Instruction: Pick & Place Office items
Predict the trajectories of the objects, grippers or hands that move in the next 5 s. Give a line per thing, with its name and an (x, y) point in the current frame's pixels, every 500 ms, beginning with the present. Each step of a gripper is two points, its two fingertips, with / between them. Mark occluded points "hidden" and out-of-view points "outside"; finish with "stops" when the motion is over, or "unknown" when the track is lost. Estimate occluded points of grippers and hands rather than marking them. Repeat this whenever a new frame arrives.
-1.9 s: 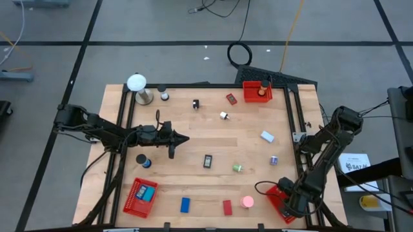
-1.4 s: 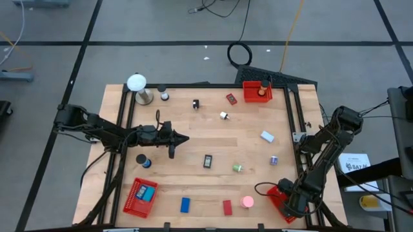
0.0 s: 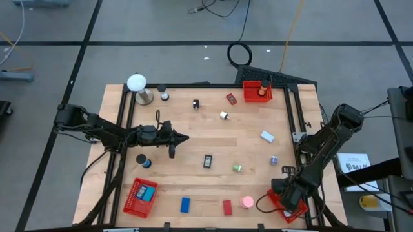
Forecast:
robot's left gripper: (189, 138)/(189, 138) (189, 138)/(189, 138) (189, 138)/(189, 138) (189, 138)/(189, 138) (189, 138)/(189, 138) (189, 142)/(189, 142) (194, 141)/(194, 141) (200, 136)/(200, 136) (189, 144)/(189, 144) (197, 152)/(200, 152) (203, 157)/(213, 159)
robot's right gripper: (286, 192)/(286, 192) (289, 200)/(289, 200) (291, 206)/(291, 206) (288, 203)/(288, 203) (293, 203)/(293, 203) (283, 197)/(283, 197) (255, 159)/(255, 159) (238, 134)/(238, 134) (237, 130)/(237, 130) (236, 137)/(236, 137) (236, 141)/(236, 141)

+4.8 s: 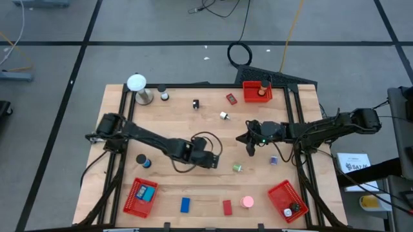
robot's left gripper: (205, 156)/(212, 158) (203, 159)/(214, 160) (196, 159)/(203, 161) (195, 159)/(206, 161) (197, 160)/(205, 161) (196, 161)/(201, 162) (163, 195)/(169, 197) (140, 200)/(145, 202) (144, 199)/(149, 201) (141, 200)/(146, 202) (142, 202)/(148, 204)

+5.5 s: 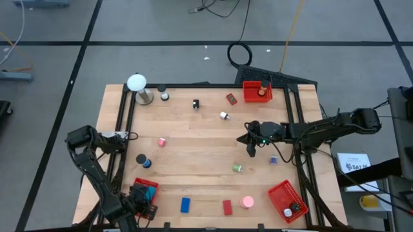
robot's left gripper: (140, 203)/(148, 206) (141, 195)/(148, 198) (148, 197)/(148, 197) (148, 200)/(148, 201) (156, 195)/(156, 195) (178, 170)/(178, 171) (198, 145)/(198, 145) (198, 124)/(198, 124) (182, 103)/(182, 103) (183, 96)/(185, 98) (210, 118)/(210, 118)
robot's right gripper: (236, 139)/(236, 139) (236, 139)/(236, 139) (236, 139)/(236, 139) (236, 139)/(236, 139) (236, 139)/(236, 139) (234, 137)/(234, 137) (235, 127)/(235, 127) (236, 121)/(236, 121) (234, 124)/(234, 124) (234, 127)/(234, 127) (259, 157)/(259, 157)

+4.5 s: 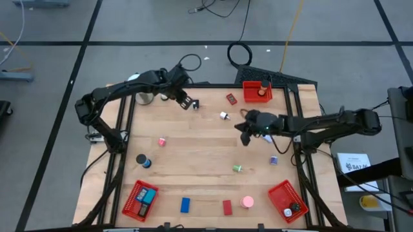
pink round-topped stamp: (247, 202) (247, 202) (247, 202) (247, 202) (247, 202) (247, 202) (247, 202) (247, 202) hidden (256, 97) (253, 91)
robot's left gripper: (183, 96)/(185, 98) (210, 118)/(210, 118) (208, 131)/(208, 131) (208, 131)/(208, 131) (208, 131)/(208, 131) (208, 131)/(208, 131) (208, 131)/(208, 131) (208, 131)/(208, 131) (207, 132)/(207, 132) (207, 122)/(207, 123) (207, 120)/(207, 121)
robot's right gripper: (234, 127)/(234, 127) (259, 157)/(259, 157) (264, 187)/(264, 185) (258, 205)/(261, 197) (257, 204)/(261, 189) (251, 212)/(253, 194) (244, 213)/(246, 196) (245, 207)/(247, 199) (243, 160)/(248, 155) (253, 100)/(260, 97) (246, 87)/(252, 84)

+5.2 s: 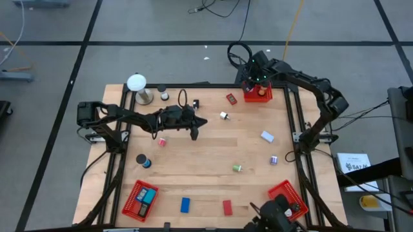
robot's left gripper: (207, 121)/(207, 122) (207, 121)/(207, 121) (207, 121)/(207, 121) (207, 121)/(207, 121) (207, 120)/(207, 121) (207, 120)/(207, 121) (206, 116)/(206, 116) (205, 115)/(205, 115) (204, 115)/(204, 115) (188, 119)/(188, 119) (184, 127)/(184, 127)
robot's right gripper: (245, 84)/(251, 80) (247, 86)/(252, 83) (246, 85)/(252, 81) (246, 81)/(254, 76) (247, 72)/(254, 67) (234, 82)/(235, 80) (225, 102)/(225, 102) (229, 100)/(229, 99) (229, 107)/(229, 107) (245, 115)/(245, 115) (244, 126)/(244, 126)

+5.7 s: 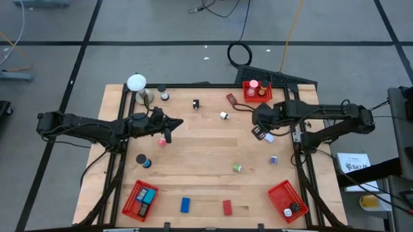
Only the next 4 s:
light blue eraser: (267, 137) (267, 137) (267, 137) (267, 137) (259, 139) (260, 139) (250, 140) (233, 143) (215, 146)
robot's right gripper: (262, 125)/(266, 122) (264, 137)/(270, 132) (264, 141)/(271, 136) (265, 139)/(270, 137) (242, 136)/(242, 136) (255, 138)/(262, 135) (255, 141)/(263, 139) (244, 138)/(248, 136) (217, 146)/(219, 141)

